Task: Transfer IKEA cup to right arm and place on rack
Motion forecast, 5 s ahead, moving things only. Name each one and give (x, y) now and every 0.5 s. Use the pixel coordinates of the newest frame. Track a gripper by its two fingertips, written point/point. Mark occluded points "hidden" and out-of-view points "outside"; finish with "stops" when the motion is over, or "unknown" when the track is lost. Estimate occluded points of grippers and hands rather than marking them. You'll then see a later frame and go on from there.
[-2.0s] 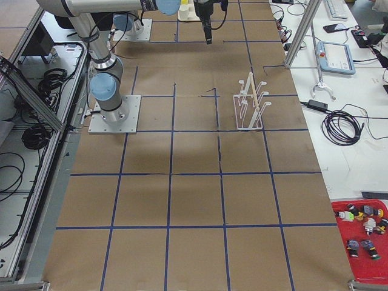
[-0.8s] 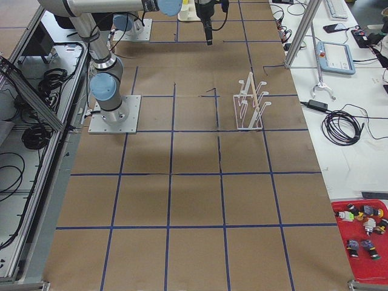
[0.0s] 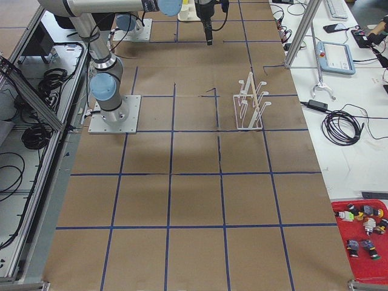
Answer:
robot's left gripper: outside outside outside outside/(209, 6) (206, 7)/(207, 13) (203, 11)/(203, 18) (202, 12)/(203, 18) (203, 16)/(203, 16) (204, 11)/(204, 12) outside outside

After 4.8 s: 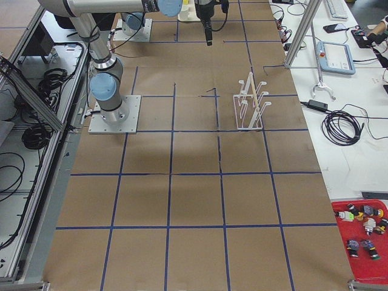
robot's left gripper: outside outside outside outside (234, 16)/(234, 16) (230, 20)/(230, 20) stops
robot's right gripper: (208, 33)/(210, 45) (208, 33)/(210, 45) (208, 33)/(209, 46) (210, 32)/(211, 44) (217, 31)/(212, 46) (211, 27)/(202, 43) (209, 22)/(199, 38) (210, 23)/(200, 38) (220, 22)/(209, 36) (227, 29)/(216, 42) (233, 23)/(222, 38)

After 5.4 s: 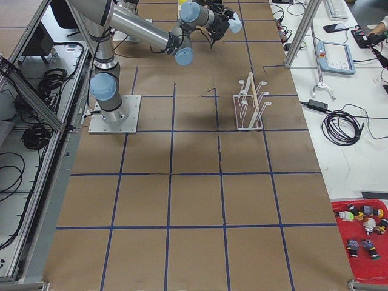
light blue cup: (234, 22) (234, 23) (234, 23) (235, 23) (234, 23) (234, 23) (237, 25) (241, 27) (244, 29) (251, 40) (260, 53)
robot's left gripper: (229, 22)/(228, 22) (229, 22)/(228, 22) (229, 22)/(228, 22) (228, 22)/(228, 22) (228, 21)/(228, 21) (229, 21)/(228, 21) (232, 20)/(227, 20) (234, 15)/(224, 14) (230, 5)/(221, 4) (243, 2)/(238, 2) (246, 3)/(247, 5)
robot's right gripper: (235, 20)/(224, 35) (237, 20)/(226, 34) (239, 20)/(229, 34) (241, 20)/(231, 34) (241, 21)/(232, 32) (240, 21)/(233, 31) (240, 21)/(233, 31) (242, 19)/(235, 30) (249, 24)/(241, 34) (258, 33)/(253, 46) (270, 49)/(269, 61)

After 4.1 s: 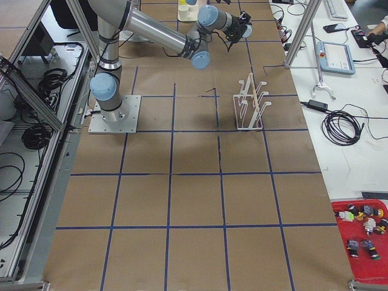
light blue cup: (245, 30) (253, 42) (261, 55) (269, 68) (271, 73) (269, 77) (266, 80) (263, 88) stops
robot's left gripper: (231, 5)/(222, 3) (245, 3)/(241, 2) (244, 3)/(245, 6) outside/(225, 2) outside outside outside outside outside outside/(185, 6) (187, 7)/(187, 13)
robot's right gripper: (251, 25)/(243, 36) (261, 36)/(256, 49) (272, 51)/(272, 63) (275, 61)/(275, 73) (276, 67)/(276, 78) (274, 72)/(275, 82) (272, 74)/(272, 84) (270, 72)/(271, 85) (272, 62)/(274, 76) (269, 38)/(274, 53) (263, 19)/(262, 38)

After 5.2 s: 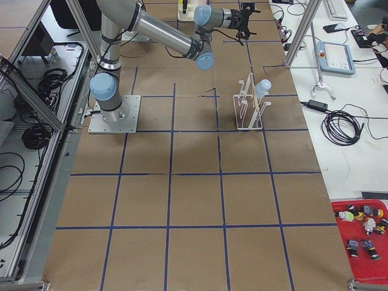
cream white cup: (184, 12) hidden hidden hidden hidden hidden hidden hidden (241, 10) (240, 15) (238, 20)
robot's left gripper: (186, 9)/(186, 15) (184, 10)/(184, 16) (185, 13)/(185, 13) outside outside outside outside outside (236, 9)/(236, 9) (232, 16)/(231, 16) (232, 18)/(231, 18)
robot's right gripper: (260, 14)/(256, 33) (252, 13)/(247, 31) (249, 13)/(243, 31) (248, 12)/(243, 31) (248, 13)/(242, 31) (248, 14)/(242, 32) (248, 14)/(242, 32) (249, 15)/(241, 31) (249, 16)/(241, 32) (249, 17)/(241, 33) (243, 17)/(236, 33)

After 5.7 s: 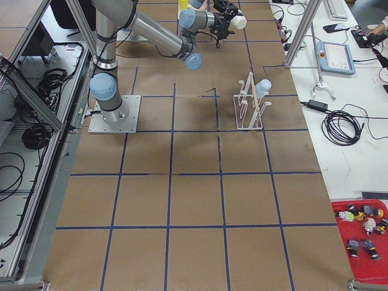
robot's left gripper: (232, 18)/(232, 18) (232, 18)/(232, 18) (232, 18)/(232, 18) (232, 18)/(232, 18) (232, 18)/(232, 18) (232, 17)/(232, 17) (232, 17)/(232, 17) (232, 17)/(232, 17) (235, 16)/(231, 16) (238, 13)/(229, 12) outside
robot's right gripper: (243, 16)/(235, 32) (245, 15)/(238, 31) (246, 16)/(239, 31) (246, 15)/(239, 31) (247, 15)/(240, 31) (247, 14)/(240, 30) (248, 14)/(241, 29) (247, 16)/(242, 27) stops

